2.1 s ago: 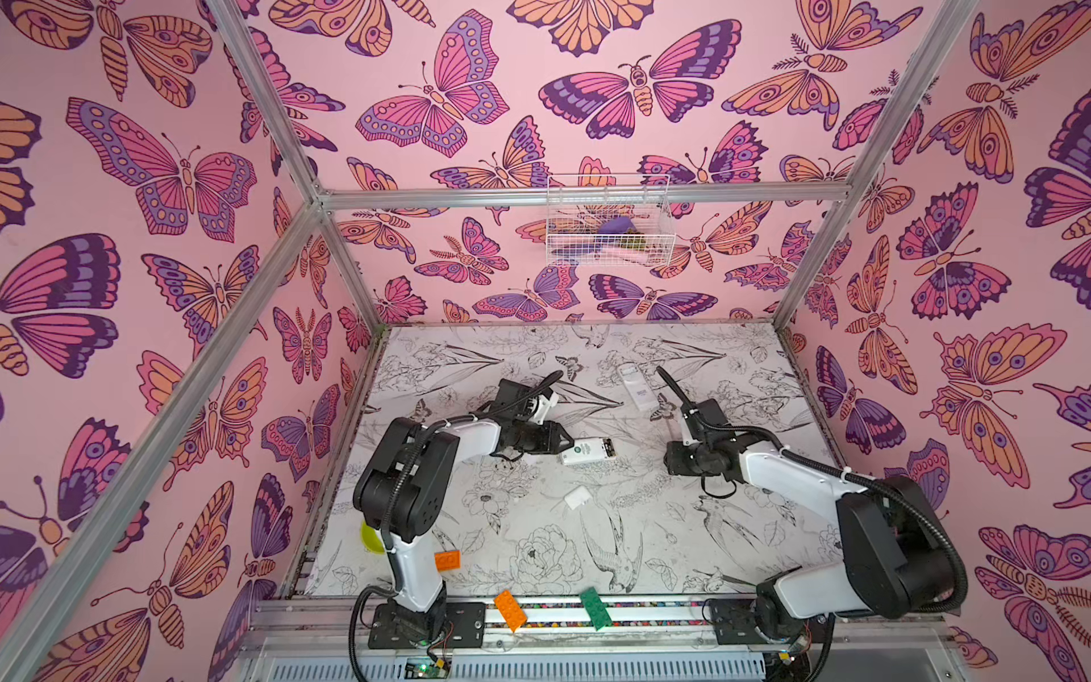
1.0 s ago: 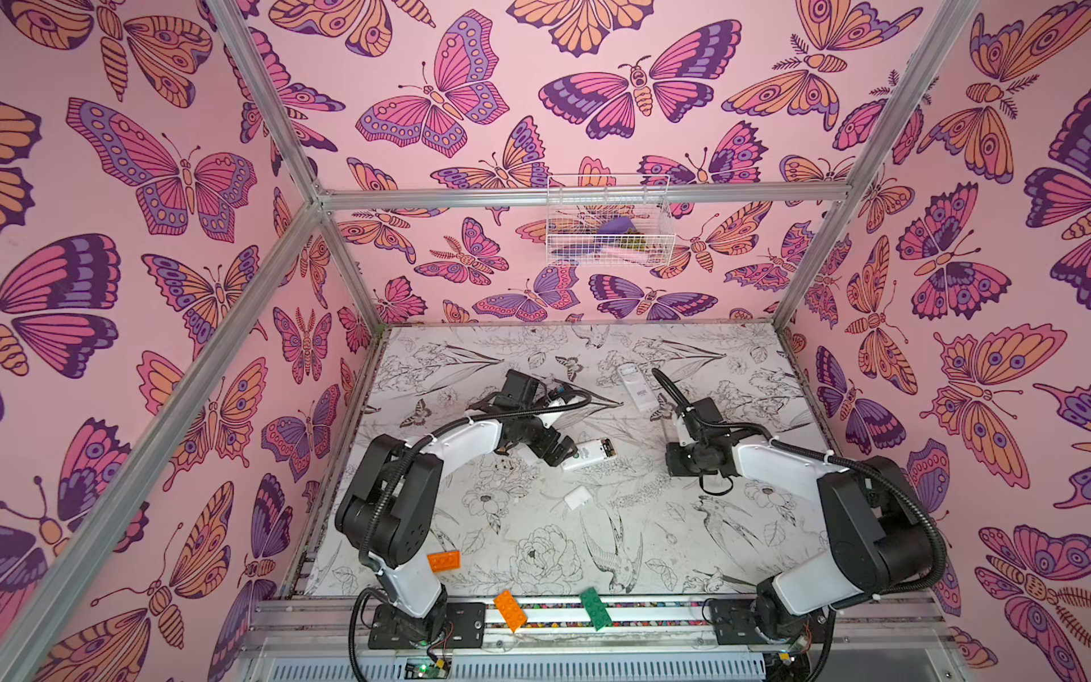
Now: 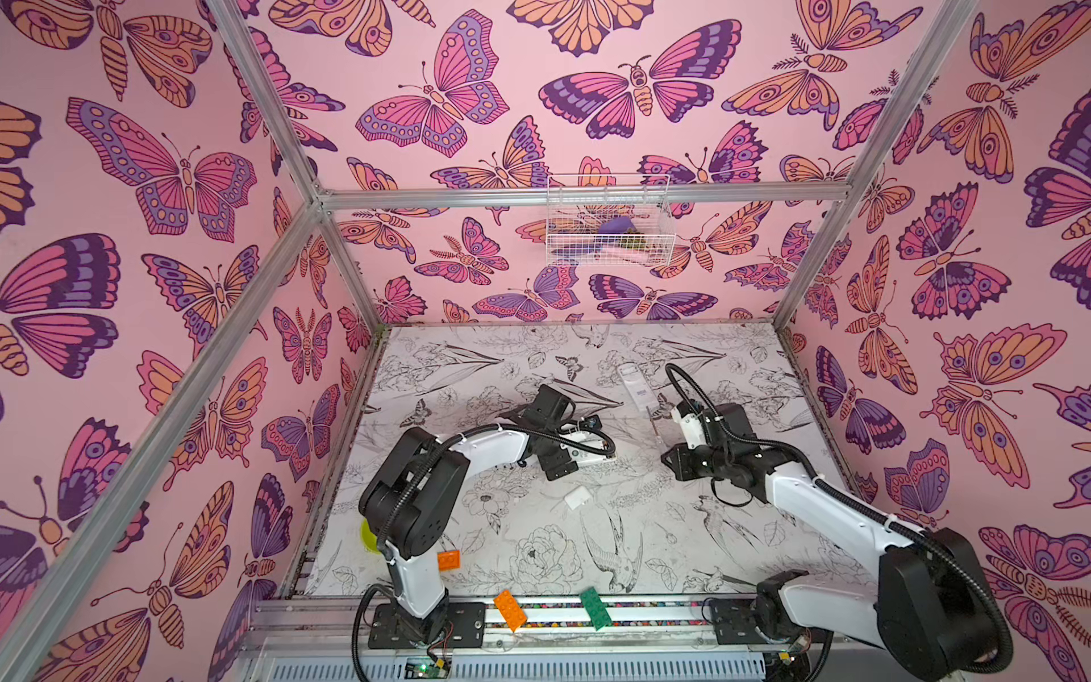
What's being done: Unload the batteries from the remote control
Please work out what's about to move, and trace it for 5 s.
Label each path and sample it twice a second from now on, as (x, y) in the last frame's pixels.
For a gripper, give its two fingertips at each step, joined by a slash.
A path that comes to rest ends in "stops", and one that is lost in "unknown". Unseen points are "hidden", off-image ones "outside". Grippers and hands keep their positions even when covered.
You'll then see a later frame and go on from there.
clear-handled screwdriver: (658, 435) (640, 432) (620, 432) (598, 438) (596, 438) (589, 432) (568, 419) (554, 428) (544, 435) (544, 435) (556, 442)
left gripper: (566, 476)/(578, 467) (564, 448)/(578, 438) (565, 431)/(579, 419) (573, 437)/(582, 428) (577, 432)/(583, 427) (572, 427)/(577, 423) (559, 422)/(565, 416) (551, 433)/(559, 427) (545, 442)/(553, 435) (544, 442)/(552, 435) (552, 446)/(559, 440)
right gripper: (661, 457)/(668, 450) (649, 456)/(654, 450) (633, 456)/(638, 450) (617, 459)/(622, 450) (615, 460)/(620, 449) (620, 457)/(625, 444) (632, 454)/(636, 447) (620, 483)/(626, 473) (614, 505)/(620, 493) (618, 505)/(623, 493) (615, 495)/(620, 481)

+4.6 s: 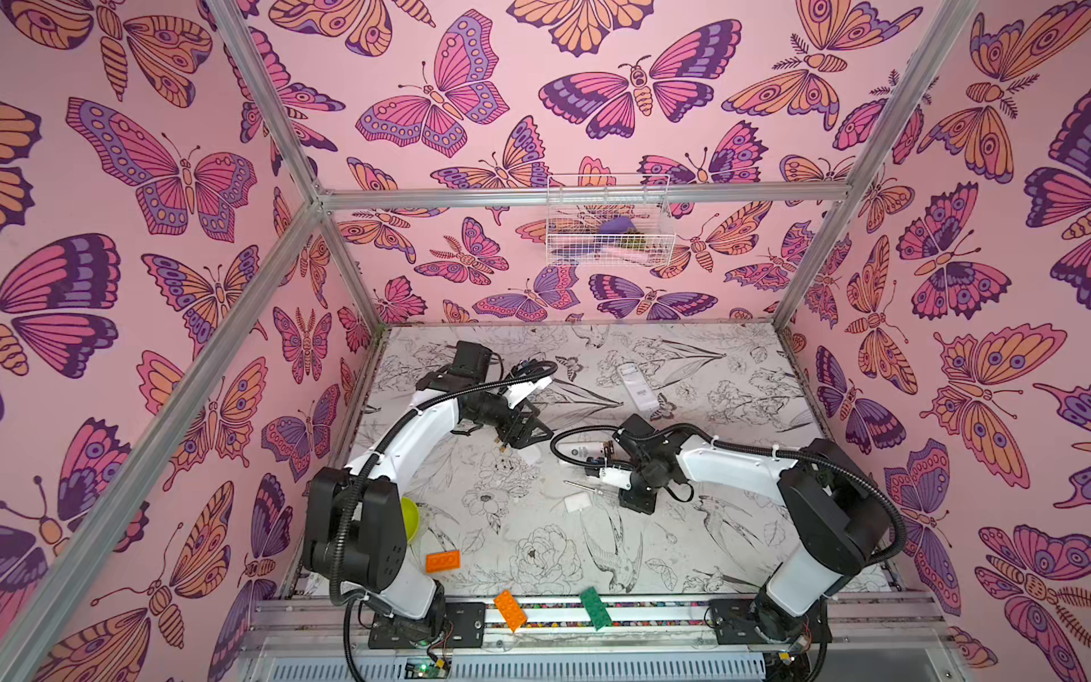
clear-handled screwdriver: (544, 435) (559, 444) (575, 454) (586, 458) (583, 438) (584, 412) (593, 411) (599, 414) (598, 414) (601, 419) (615, 416)
left gripper: (544, 442)/(552, 435) (554, 447)/(561, 441) (564, 453)/(569, 448) (570, 457)/(575, 452) (569, 442)/(572, 436) (569, 422)/(573, 416) (579, 422)/(583, 416) (587, 425)/(589, 418) (584, 423)/(586, 416) (568, 417)/(568, 406) (559, 429)/(553, 407)
right gripper: (619, 505)/(624, 493) (614, 492)/(619, 479) (610, 480)/(615, 465) (609, 471)/(615, 451) (624, 466)/(621, 437) (637, 448)/(615, 420) (613, 424)/(605, 405) (599, 418)/(601, 407) (601, 419)/(603, 412) (610, 423)/(612, 418) (626, 420)/(628, 415)

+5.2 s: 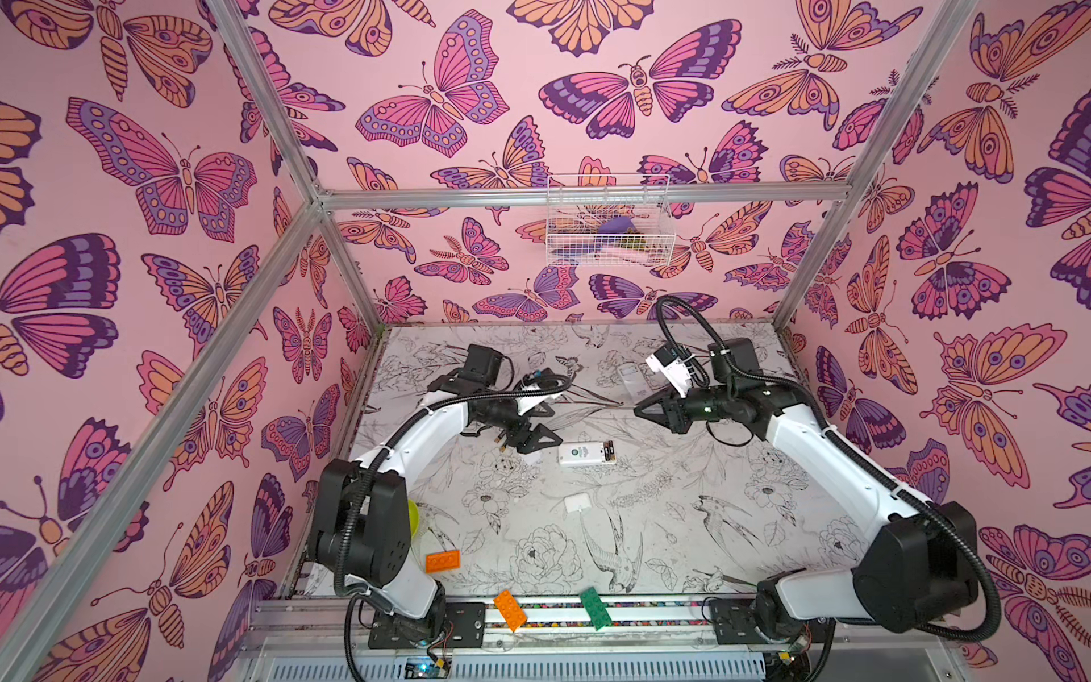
clear-handled screwdriver: (624, 411) (631, 424) (631, 430) (627, 431) (627, 433) (631, 435) (636, 438) (639, 441) (643, 443) (667, 448) (690, 467)
small black battery: (607, 450) (607, 450) hidden hidden hidden hidden hidden hidden (644, 467) (655, 476) (676, 492)
left gripper: (561, 443)/(554, 414) (564, 461)/(566, 441) (569, 468)/(574, 452) (575, 467)/(578, 450) stops
right gripper: (634, 414)/(636, 409) (637, 425)/(641, 420) (634, 430)/(639, 425) (630, 431)/(634, 426) (631, 433)/(634, 428) (634, 435)/(638, 430) (640, 439)/(643, 433) (643, 442)/(646, 437) (646, 445)/(650, 440) (672, 451)/(676, 445) (698, 473)/(702, 467)

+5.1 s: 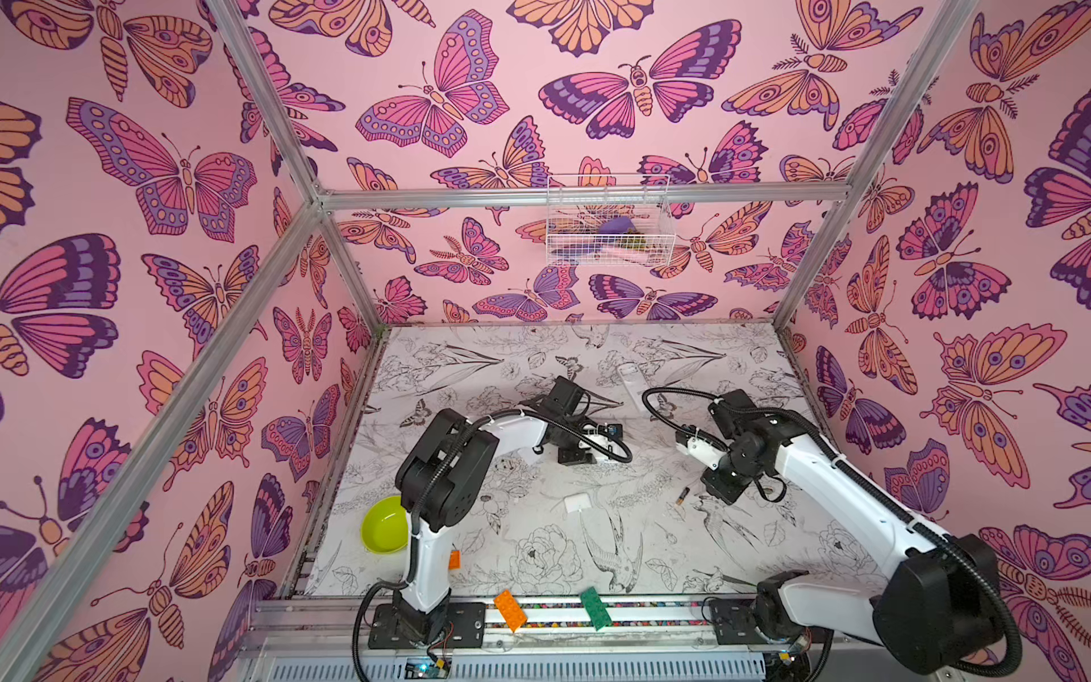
clear-handled screwdriver: (692, 476) (692, 488) (690, 471) (670, 453) (651, 439) (642, 442) (637, 445) (632, 450) stops
left gripper: (581, 464)/(585, 448) (583, 465)/(586, 450) (585, 467)/(588, 452) (592, 463)/(600, 451) (599, 463)/(611, 452) (603, 469)/(615, 457) stops
right gripper: (701, 483)/(704, 476) (701, 494)/(704, 488) (699, 477)/(702, 471) (678, 458)/(682, 452) (659, 442)/(663, 437) (651, 444)/(654, 439) (646, 447)/(649, 442) (641, 452)/(644, 447) stops

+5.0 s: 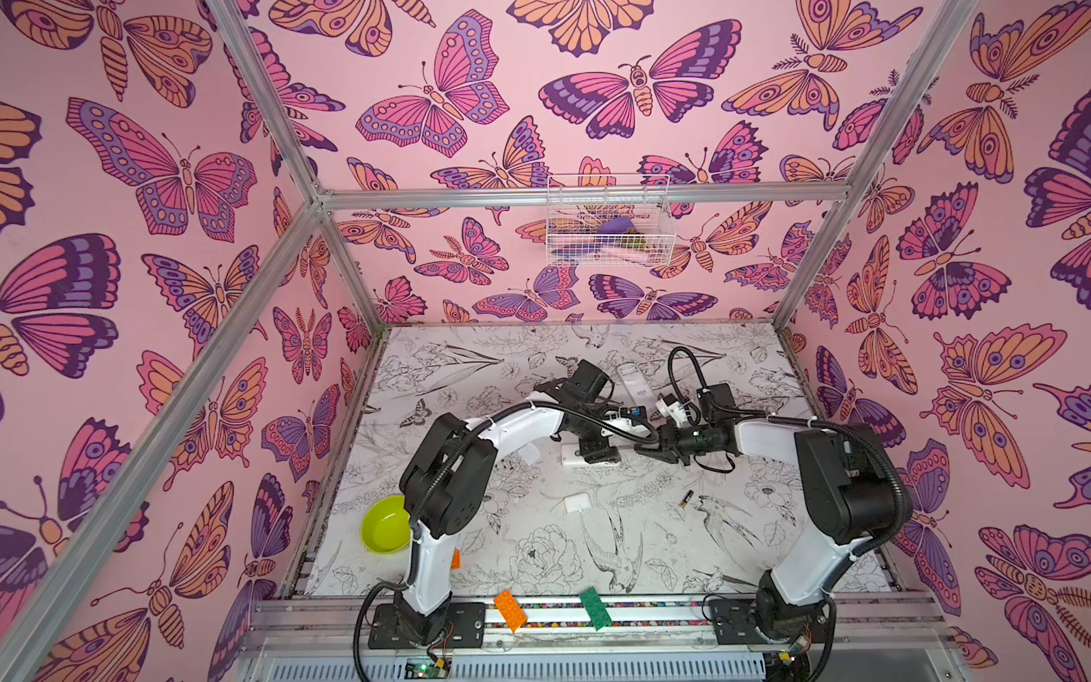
clear-handled screwdriver: (626, 450) (626, 454) (626, 454) (625, 454) (624, 454) (642, 437) (646, 436) (646, 437) (646, 441) (643, 449) (636, 480)
left gripper: (609, 462)/(620, 454) (600, 464)/(610, 457) (597, 465)/(607, 459) (594, 465)/(603, 459) (590, 465)/(599, 460) (585, 467)/(594, 462) (570, 478)/(578, 472) (562, 493)/(573, 486) (560, 491)/(571, 484) (556, 488)/(568, 479) (545, 465)/(558, 454)
right gripper: (634, 450)/(638, 445) (636, 457)/(639, 452) (636, 457)/(639, 452) (634, 457)/(638, 452) (633, 457)/(636, 452) (652, 441)/(655, 436) (656, 441)/(659, 436) (656, 442)/(659, 437) (656, 445)/(658, 440) (656, 449)/(658, 444) (667, 456)/(660, 447)

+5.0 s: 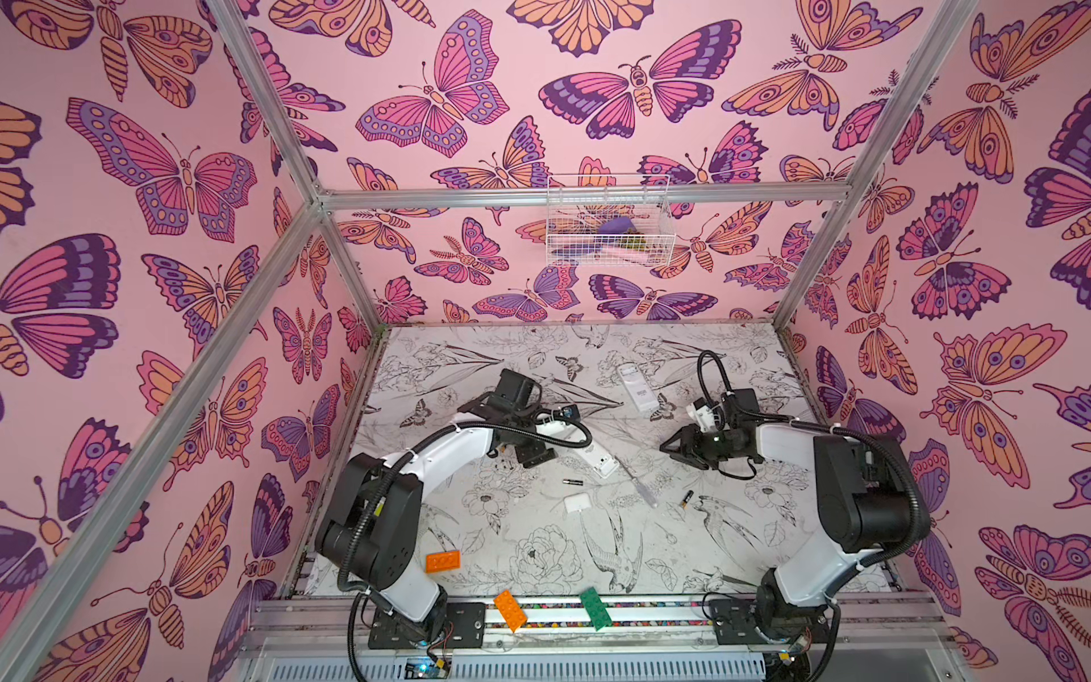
left gripper: (544, 464)/(557, 452) (511, 454)/(528, 434) (496, 454)/(509, 430) (486, 454)/(494, 427) (476, 454)/(478, 425) (474, 454)/(476, 425) (474, 452)/(476, 425) (476, 452)/(477, 425) (479, 465)/(480, 434) (476, 446)/(476, 417) (479, 463)/(480, 432)
right gripper: (668, 457)/(660, 447) (686, 437)/(672, 424) (696, 441)/(686, 422) (703, 446)/(700, 423) (710, 451)/(715, 424) (709, 445)/(713, 418) stops

